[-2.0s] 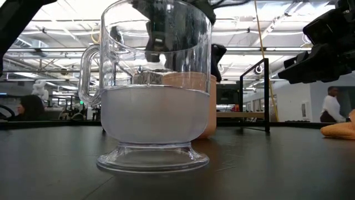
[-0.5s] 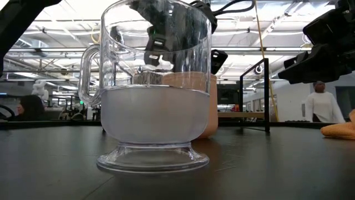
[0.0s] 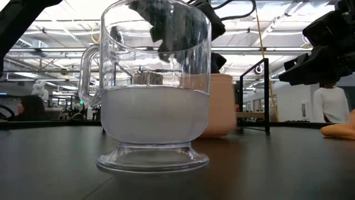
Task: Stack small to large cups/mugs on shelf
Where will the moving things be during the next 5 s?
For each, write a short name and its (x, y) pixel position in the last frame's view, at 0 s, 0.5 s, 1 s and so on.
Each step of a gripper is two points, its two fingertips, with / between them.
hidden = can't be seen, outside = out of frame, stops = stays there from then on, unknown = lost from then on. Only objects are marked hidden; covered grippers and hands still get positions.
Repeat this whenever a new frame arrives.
peach ceramic mug: (207, 106) (218, 86) (196, 67) (190, 70) (190, 68) (192, 81) (193, 89) (192, 91) (192, 93) (192, 91) (193, 89)
left gripper: (211, 85)/(204, 87) (216, 71)/(210, 73) (188, 60)/(180, 61) (177, 63)/(171, 63) (178, 61)/(171, 61) (180, 73)/(174, 73) (180, 81)/(174, 81) (179, 82)/(173, 82) (177, 84)/(172, 84) (178, 82)/(173, 82) (179, 80)/(174, 80)
right gripper: (278, 77)/(285, 64) (278, 77)/(285, 64) (278, 77)/(285, 64) (276, 70)/(283, 61) stops

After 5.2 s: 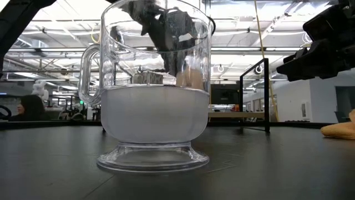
left gripper: (180, 79)/(175, 79) (181, 80)/(176, 80) (182, 80)/(177, 80) (183, 82)/(178, 82) (184, 83)/(179, 83) (185, 82)/(179, 82) (180, 51)/(175, 51) (152, 35)/(147, 36) (123, 32)/(119, 35) (99, 45)/(94, 50) (101, 42)/(97, 47)
right gripper: (276, 69)/(283, 60) (276, 69)/(283, 60) (276, 70)/(283, 60) (276, 70)/(283, 60) (276, 70)/(283, 60) (276, 70)/(283, 60) (277, 73)/(284, 63) (276, 70)/(284, 61) (275, 64)/(282, 58) (273, 56)/(278, 53) (268, 47)/(268, 35)

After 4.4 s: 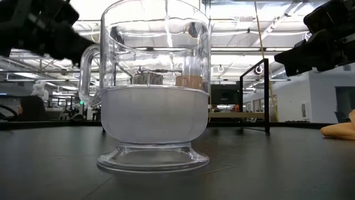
clear footed mug: (152, 86) (152, 86) (152, 86) (152, 86) (152, 86) (152, 86) (152, 86) (157, 86) (201, 76) (238, 85) (262, 94)
left gripper: (98, 46)/(94, 51) (100, 43)/(96, 47) (102, 39)/(99, 44) (102, 42)/(99, 47) (99, 51)/(93, 60) (97, 60)/(89, 73) (97, 62)/(88, 75) (97, 64)/(87, 75) (97, 64)/(84, 77) (96, 67)/(83, 78) (95, 70)/(81, 80)
right gripper: (274, 57)/(280, 56) (269, 49)/(270, 39) (264, 41)/(261, 21) (245, 26)/(235, 7) (226, 21)/(198, 6) (226, 40)/(174, 27) (229, 61)/(176, 60) (229, 71)/(180, 78) (226, 74)/(185, 76) (224, 75)/(200, 78) (226, 76)/(214, 81)

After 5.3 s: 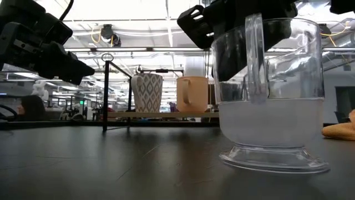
clear footed mug: (269, 94) (281, 92) (282, 92) (284, 91) (285, 91) (285, 92) (283, 90) (276, 84) (252, 43) (260, 39) (267, 55)
right gripper: (230, 76)/(219, 81) (235, 92)/(221, 96) (227, 71)/(217, 70) (220, 50)/(213, 45) (247, 63)/(239, 58) (262, 80)/(254, 77) (261, 88)/(254, 90) (249, 87)/(243, 84) (253, 38)/(245, 35) (269, 34)/(259, 28) (273, 52)/(263, 48)

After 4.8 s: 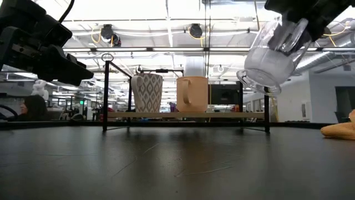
clear footed mug: (275, 57) (254, 52) (238, 55) (234, 72) (232, 83) (231, 83) (229, 85) (229, 91) (231, 94) (233, 95) (230, 96)
right gripper: (282, 53)/(270, 47) (260, 50)/(252, 49) (242, 53)/(237, 55) (234, 68)/(229, 70) (230, 77)/(226, 80) (229, 78)/(225, 80) (227, 81)/(223, 83) (228, 86)/(224, 87) (230, 88)/(225, 89) (232, 89)/(227, 91) (228, 91)/(224, 92)

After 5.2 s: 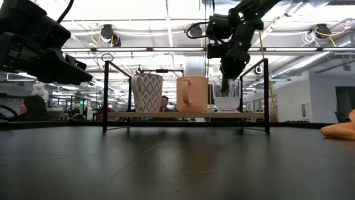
clear footed mug: (227, 96) (227, 96) (231, 96) (235, 96) (232, 96) stops
left gripper: (93, 77)/(80, 83) (93, 77)/(80, 83) (92, 78)/(80, 83) (92, 78)/(79, 84) (92, 78)/(79, 84) (91, 74)/(79, 80) (87, 53)/(79, 58) (83, 32)/(79, 36) (81, 24)/(78, 29) (80, 28)/(78, 32) (80, 30)/(78, 34)
right gripper: (226, 91)/(221, 93) (226, 91)/(221, 93) (229, 94)/(223, 95) (232, 97)/(225, 97) (226, 78)/(221, 80) (225, 62)/(221, 64) (241, 51)/(237, 53) (258, 41)/(253, 42) (254, 47)/(249, 48) (243, 51)/(238, 51) (238, 37)/(234, 36)

